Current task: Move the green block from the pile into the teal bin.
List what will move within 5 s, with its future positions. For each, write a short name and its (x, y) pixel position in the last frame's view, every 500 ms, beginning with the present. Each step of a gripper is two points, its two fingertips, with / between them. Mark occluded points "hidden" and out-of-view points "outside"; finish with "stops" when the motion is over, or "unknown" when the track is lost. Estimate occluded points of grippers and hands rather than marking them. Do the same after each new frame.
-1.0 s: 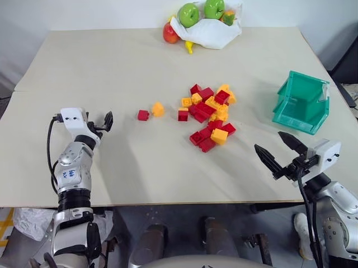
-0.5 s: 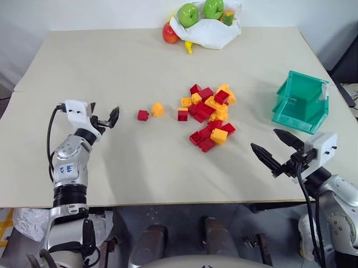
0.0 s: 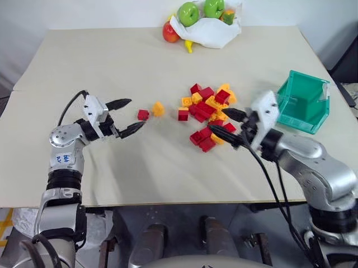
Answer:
long red block: hidden hidden (223, 105) (229, 106) (233, 107) (232, 107) (229, 106) (230, 105) (248, 95) (238, 111) (232, 116)
long yellow block: (229, 96) (221, 94) hidden (257, 93) (260, 93) (258, 93) hidden hidden (260, 85) (256, 91) (256, 87)
small yellow block: (223, 108) hidden (230, 83) (234, 85) (237, 85) (236, 85) (233, 84) stops
small red block: (222, 97) hidden (262, 89) hidden (269, 92) (268, 92) hidden hidden hidden hidden hidden
rounded yellow block: (223, 90) hidden (213, 88) (215, 89) (218, 89) (217, 89) (215, 88) stops
left gripper: (132, 100)/(145, 122) (149, 111)/(153, 136) (150, 108)/(155, 134) (151, 107)/(157, 134) (152, 108)/(157, 134) (154, 108)/(159, 135) (152, 110)/(158, 137) (150, 109)/(157, 136) stops
right gripper: (208, 126)/(222, 110) (183, 109)/(189, 93) (211, 109)/(217, 93) (232, 102)/(235, 97) (264, 123)/(284, 106) (258, 103)/(275, 92) (224, 102)/(237, 89) (224, 105)/(237, 91) (248, 94)/(261, 82) (235, 116)/(249, 99) (232, 122)/(243, 101)

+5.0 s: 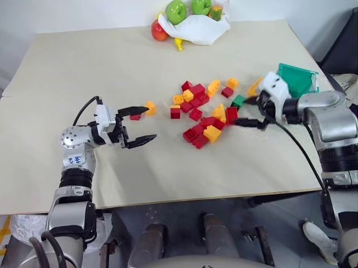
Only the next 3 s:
green block: (238, 102) (242, 97) (246, 91) (251, 84) (279, 93) (296, 102) (296, 105)
long red block: (232, 116) (235, 117) (239, 118) (242, 119) (243, 119) (241, 118) (244, 120)
long yellow block: (256, 87) (259, 88) (262, 89) (264, 89) (266, 89) (263, 88) (266, 91)
small yellow block: (232, 83) (234, 84) (236, 84) (238, 84) (239, 85) (237, 84) (240, 86)
small red block: (227, 92) (229, 92) (231, 93) (233, 93) (234, 93) (232, 93) (235, 94)
rounded yellow block: (213, 88) (215, 88) (217, 88) (219, 88) (220, 88) (218, 88) (221, 89)
wide yellow block: (219, 113) (221, 114) (223, 114) (224, 114) (226, 115) (224, 114) (227, 115)
left gripper: (149, 108)/(157, 135) (154, 108)/(161, 135) (159, 108)/(166, 135) (164, 108)/(171, 135) (192, 99)/(200, 125) (214, 93)/(224, 117) (147, 102)/(158, 120)
right gripper: (232, 122)/(243, 101) (238, 101)/(253, 84) (240, 95)/(254, 81) (242, 89)/(256, 78) (274, 89)/(290, 78) (299, 85)/(316, 77) (260, 144)/(270, 122)

